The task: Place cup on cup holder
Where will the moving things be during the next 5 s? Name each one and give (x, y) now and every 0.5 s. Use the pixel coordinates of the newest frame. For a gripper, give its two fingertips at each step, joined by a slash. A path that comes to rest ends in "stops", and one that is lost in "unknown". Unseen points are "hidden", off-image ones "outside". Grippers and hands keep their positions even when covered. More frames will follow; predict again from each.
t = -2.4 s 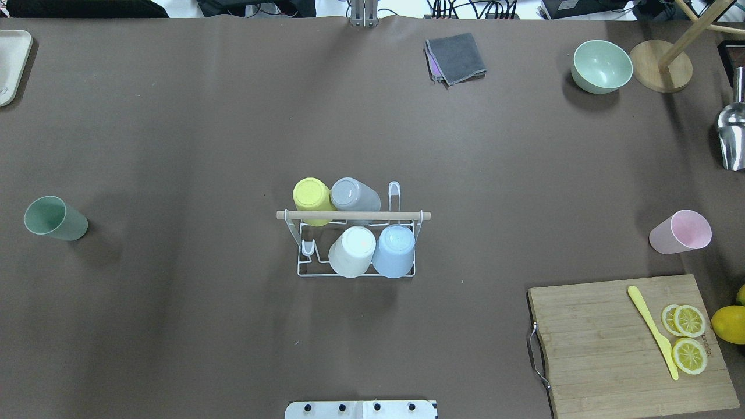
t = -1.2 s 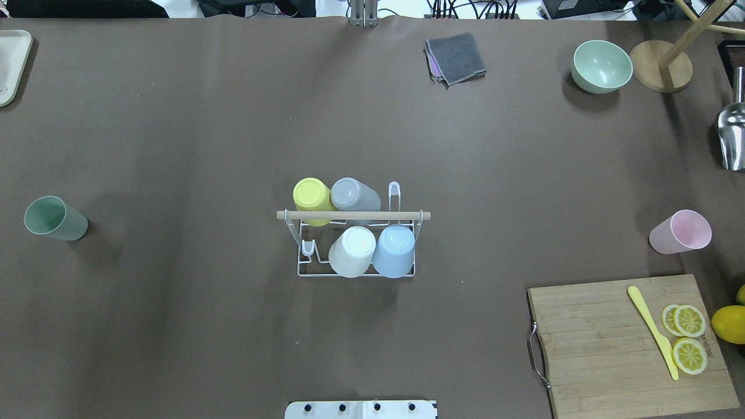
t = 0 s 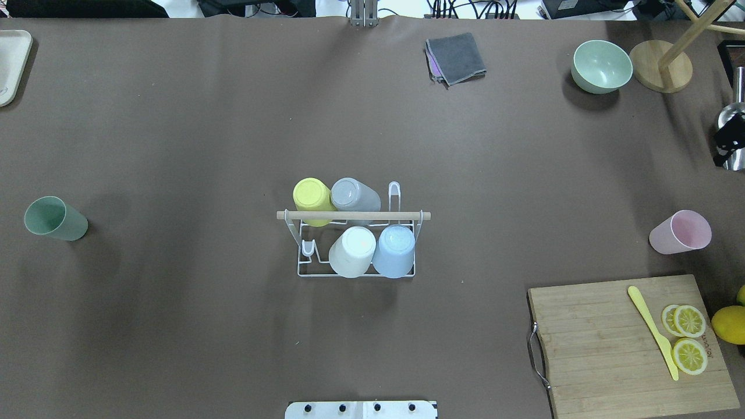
robot's left gripper: outside outside outside outside/(33, 150) outside/(39, 159) (9, 166)/(54, 174) (18, 173)/(61, 179) (33, 173)/(74, 179) (43, 182)/(83, 189) (48, 190)/(87, 198) (53, 196)/(90, 206)
robot's right gripper: (717, 164)/outside (673, 163)/(721, 165) (653, 170)/(695, 167) (653, 180)/(693, 175) (652, 183)/(694, 180) (646, 190)/(688, 188) (644, 201)/(685, 198) (646, 212)/(686, 208) (651, 221)/(692, 217) (650, 232)/(691, 229) (648, 239)/(686, 236)

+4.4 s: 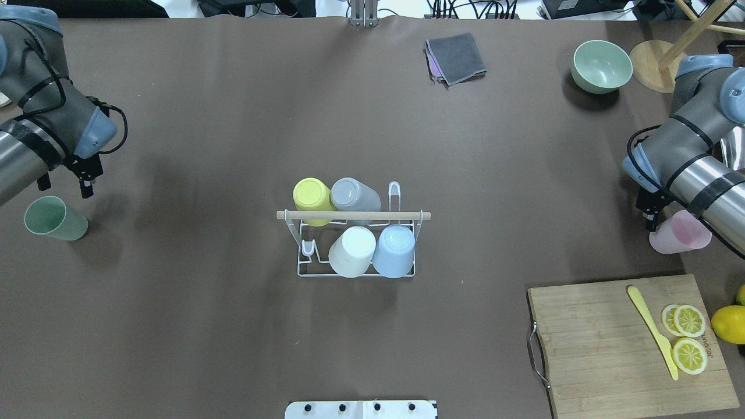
pink cup: (680, 233) (680, 233) (679, 234) (678, 235) (673, 222) (667, 201) (659, 184) (638, 177) (624, 170) (609, 153) (599, 139)
robot's left gripper: (48, 189)/(87, 197) (52, 196)/(90, 205) (54, 199)/(90, 210) (58, 204)/(93, 216) (54, 207)/(90, 219) (53, 210)/(88, 223) (50, 213)/(86, 225) (50, 214)/(86, 227) (49, 217)/(85, 229) stops
robot's right gripper: (651, 231)/(691, 228) (648, 238)/(686, 236) (649, 242)/(686, 240) (651, 247)/(683, 245) (654, 233)/(685, 232) (645, 208)/(672, 208) (630, 190)/(651, 192) (611, 179)/(626, 182) (602, 169)/(610, 173) (591, 145)/(586, 153) (588, 124)/(568, 129)

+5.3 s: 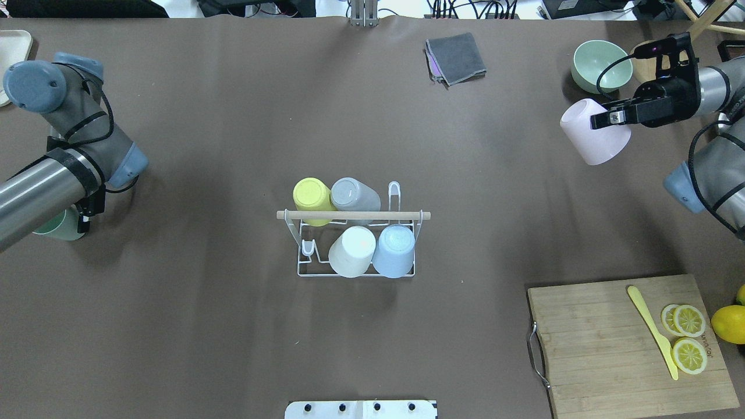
pink cup: (595, 132) (573, 133) (546, 137) (519, 142) (501, 147) (485, 150) (463, 144) (441, 145) (415, 151) (403, 169) (398, 182)
green cup: (56, 219) (50, 217) (42, 214) (34, 212) (16, 208) (0, 207) hidden hidden hidden hidden hidden
robot's left gripper: (47, 220)/(82, 232) (50, 224)/(78, 233) (42, 224)/(67, 233) (29, 216)/(55, 225) (1, 203)/(29, 214) outside outside outside outside outside outside
robot's right gripper: (587, 124)/(564, 124) (577, 116)/(548, 105) (569, 127)/(537, 107) (529, 150)/(503, 120) (510, 161)/(488, 126) (490, 163)/(471, 127) (470, 158)/(453, 122) (442, 158)/(426, 123) (418, 165)/(401, 130) (405, 185)/(388, 151) (399, 193)/(382, 160)

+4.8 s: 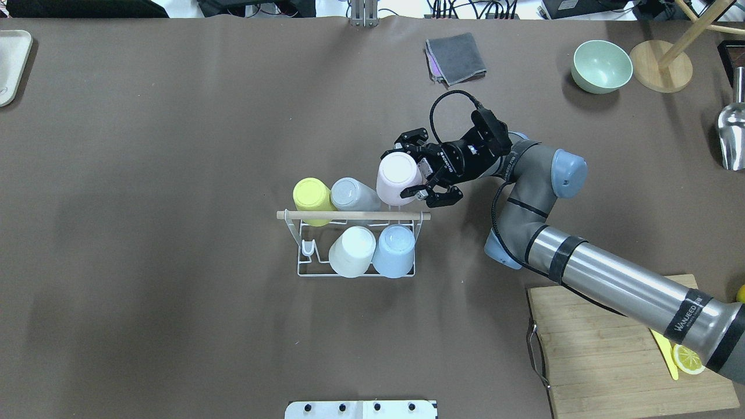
pink cup: (398, 179) (397, 187) (395, 195) stops
green cup: hidden hidden hidden hidden (16, 184) (56, 174) (100, 160) (154, 136) (218, 151) (252, 221) (260, 258)
robot's left gripper: outside outside outside outside outside/(17, 197) (79, 157)/(100, 178) (102, 146)/(120, 165) (155, 120)/(174, 139) (216, 134)/(241, 157) (250, 203)/(280, 230) (252, 238)/(284, 263)
robot's right gripper: (400, 193)/(383, 159) (396, 195)/(377, 159) (405, 199)/(380, 153) (425, 188)/(397, 144) (463, 192)/(427, 159) (538, 166)/(488, 158) (581, 124)/(535, 146) (560, 121)/(546, 164) (537, 173)/(553, 208) (551, 203)/(579, 233) (592, 227)/(628, 246)

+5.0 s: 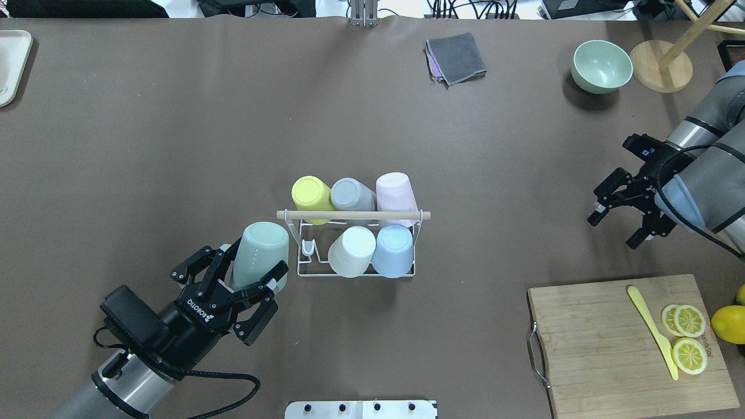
green cup: (260, 258) (272, 251) (281, 239) (294, 236) (301, 231) (301, 229) (299, 227) (299, 227) (301, 228) (304, 231) (306, 234)
robot's left gripper: (252, 238)/(284, 263) (263, 235)/(295, 258) (269, 221)/(302, 244) (283, 219)/(316, 241) (292, 214)/(324, 235) (292, 214)/(324, 235) (289, 210)/(321, 231) (289, 210)/(320, 231) (292, 210)/(324, 230) (297, 214)/(328, 235) (297, 216)/(328, 237)
robot's right gripper: (590, 226)/(626, 246) (654, 236)/(696, 236) (704, 243)/(744, 235) outside outside outside outside outside outside outside outside

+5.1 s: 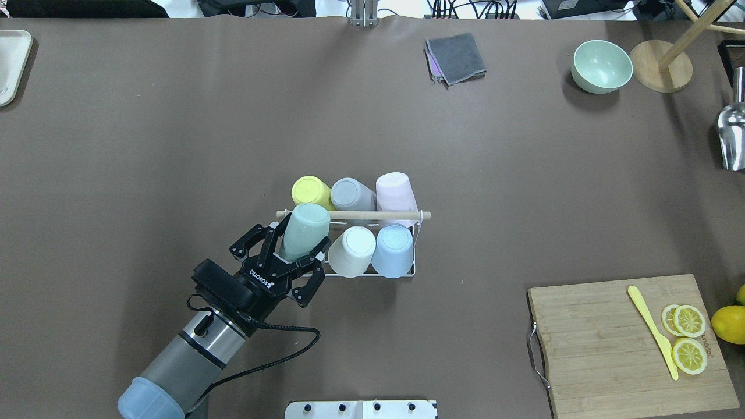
green cup: (306, 235) (307, 249) (308, 254) stops
robot's left gripper: (296, 217)/(327, 238) (285, 218)/(326, 246) (284, 181)/(328, 213) (262, 75)/(309, 115) (175, 35)/(216, 69) (76, 118)/(115, 142) (0, 162)/(44, 173) outside outside outside outside

